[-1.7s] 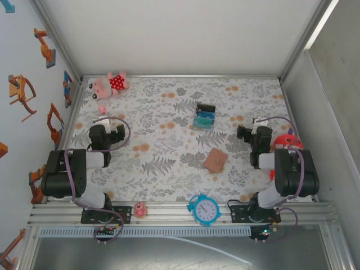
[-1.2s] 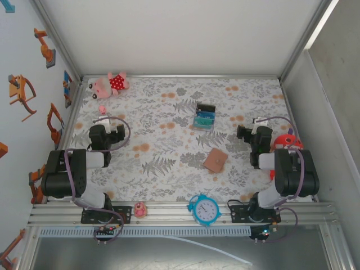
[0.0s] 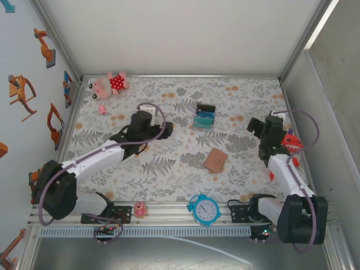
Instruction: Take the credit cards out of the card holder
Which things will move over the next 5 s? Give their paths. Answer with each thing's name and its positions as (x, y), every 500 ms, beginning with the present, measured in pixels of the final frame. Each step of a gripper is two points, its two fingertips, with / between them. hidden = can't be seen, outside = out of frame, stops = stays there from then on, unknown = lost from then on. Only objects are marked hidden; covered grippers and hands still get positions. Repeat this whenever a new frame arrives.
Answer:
pink leather card holder: (215, 160) (215, 160) (215, 160) (215, 160) (215, 160) (215, 160) (215, 160) (211, 157) (203, 147) (196, 137) (195, 133)
robot's left gripper: (150, 122)/(169, 125) (196, 141)/(212, 151) (205, 153)/(219, 165) (206, 156)/(220, 169) (207, 156)/(221, 169) (208, 156)/(221, 170) (207, 159)/(221, 173) (205, 157)/(215, 166) (194, 150)/(204, 158) (189, 140)/(200, 147) (190, 136)/(201, 144)
robot's right gripper: (256, 121)/(276, 129) (256, 133)/(275, 144) (253, 142)/(272, 152) (249, 141)/(269, 151) (248, 142)/(268, 151) (248, 141)/(268, 150) (248, 141)/(267, 150) (242, 138)/(261, 148) (223, 137)/(236, 148) (206, 128)/(214, 136) (197, 127)/(200, 130)

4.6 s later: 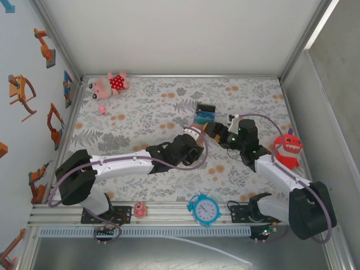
pink leather card holder: (196, 136) (195, 132) (193, 129) (186, 119) (177, 120) (174, 121) (172, 122) (170, 123) (163, 123) (159, 122) (159, 122)
robot's left gripper: (189, 140)/(200, 147) (190, 136)/(201, 143) (176, 130)/(194, 143) (149, 120)/(167, 128) (164, 124)/(175, 132) (168, 130)/(173, 136) (169, 131)/(170, 132) (168, 133)/(169, 134) (159, 132)/(161, 132) stops
robot's right gripper: (204, 127)/(211, 135) (198, 127)/(199, 129) (197, 123)/(198, 124) (187, 112)/(188, 113) (177, 114)/(178, 114) (173, 114)/(174, 114) (171, 115)/(172, 115) (174, 117)/(178, 116) (180, 119)/(188, 117) (165, 124)/(174, 122) (159, 122)/(166, 120)

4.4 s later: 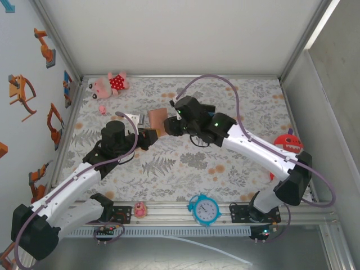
pink leather card holder: (159, 122) (159, 122) (159, 122) (159, 123) (160, 124) (160, 123) (159, 121) (158, 117) (159, 115) (160, 113) (160, 112)
robot's left gripper: (157, 131)/(159, 132) (157, 131)/(159, 132) (158, 131)/(159, 131) (158, 132)/(159, 132) (158, 132)/(159, 132) (158, 132)/(160, 132) (157, 130)/(159, 131) (156, 129)/(157, 129) (155, 124)/(156, 124) (158, 122)/(158, 123) (158, 122)/(158, 123)
robot's right gripper: (167, 124)/(175, 122) (160, 122)/(167, 120) (158, 122)/(164, 120) (163, 122)/(163, 122) (163, 122)/(163, 122) (164, 122)/(164, 122) (172, 122)/(172, 122) (176, 118)/(184, 118) (174, 113)/(183, 111) (174, 114)/(178, 112) (171, 114)/(174, 112)

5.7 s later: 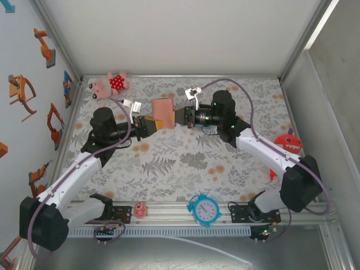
pink leather card holder: (163, 114) (171, 117) (175, 118) (175, 118) (173, 121) (171, 122) (171, 122) (173, 120) (174, 119) stops
robot's left gripper: (161, 123)/(162, 124) (155, 122)/(165, 127) (151, 119)/(163, 122) (157, 122)/(170, 123) (163, 125)/(168, 125) (166, 126)/(166, 126) (167, 125)/(168, 125) (170, 123)/(170, 123) stops
robot's right gripper: (168, 115)/(168, 115) (176, 119)/(177, 118) (181, 120)/(183, 120) (182, 119)/(183, 119) (180, 121)/(181, 121) (173, 124)/(177, 123) (170, 121)/(176, 120) (172, 121)/(175, 120) (174, 121)/(178, 120) (178, 118)/(185, 116) (180, 116)/(182, 115)

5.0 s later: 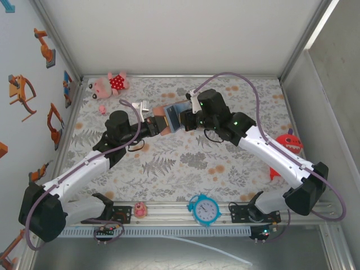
pink leather card holder: (174, 117) (176, 117) (177, 118) (177, 123) (174, 140) (179, 152) (191, 156) stops
black credit card: (173, 118) (173, 121) (173, 123) (173, 128) (168, 144) (173, 155) (186, 157) (188, 156) (188, 154) stops
robot's left gripper: (170, 121)/(170, 121) (168, 120)/(174, 119) (170, 120)/(175, 119) (169, 124)/(169, 124) (164, 141)/(165, 141) (172, 152)/(173, 152) (185, 156)/(186, 156) (187, 153)/(188, 152) (183, 150)/(189, 150) (170, 141)/(181, 143) (163, 146)/(181, 152)
robot's right gripper: (181, 116)/(182, 116) (183, 115)/(183, 115) (181, 116)/(181, 116) (185, 117)/(186, 117) (203, 121)/(215, 119) (205, 131)/(215, 129) (204, 139)/(212, 139) (203, 142)/(208, 142) (205, 144)/(208, 144) (203, 145)/(206, 146) (199, 145)/(203, 146)

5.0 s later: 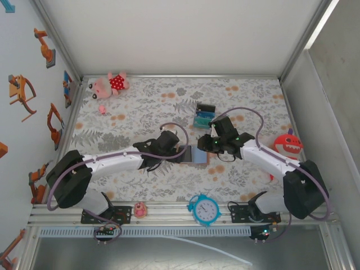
robot's left gripper: (163, 146)/(181, 152) (163, 146)/(181, 151) (166, 149)/(181, 152) (170, 149)/(181, 152) (172, 150)/(182, 153) (174, 152)/(183, 154) stops
robot's right gripper: (199, 145)/(202, 146) (194, 149)/(197, 150) (192, 151)/(195, 152) (190, 153)/(192, 154) (190, 153)/(191, 154) (191, 154)/(191, 154) (194, 154)/(194, 154) (196, 154)/(196, 154) (196, 154)/(197, 154) (193, 154)/(195, 155) (190, 153)/(191, 153)

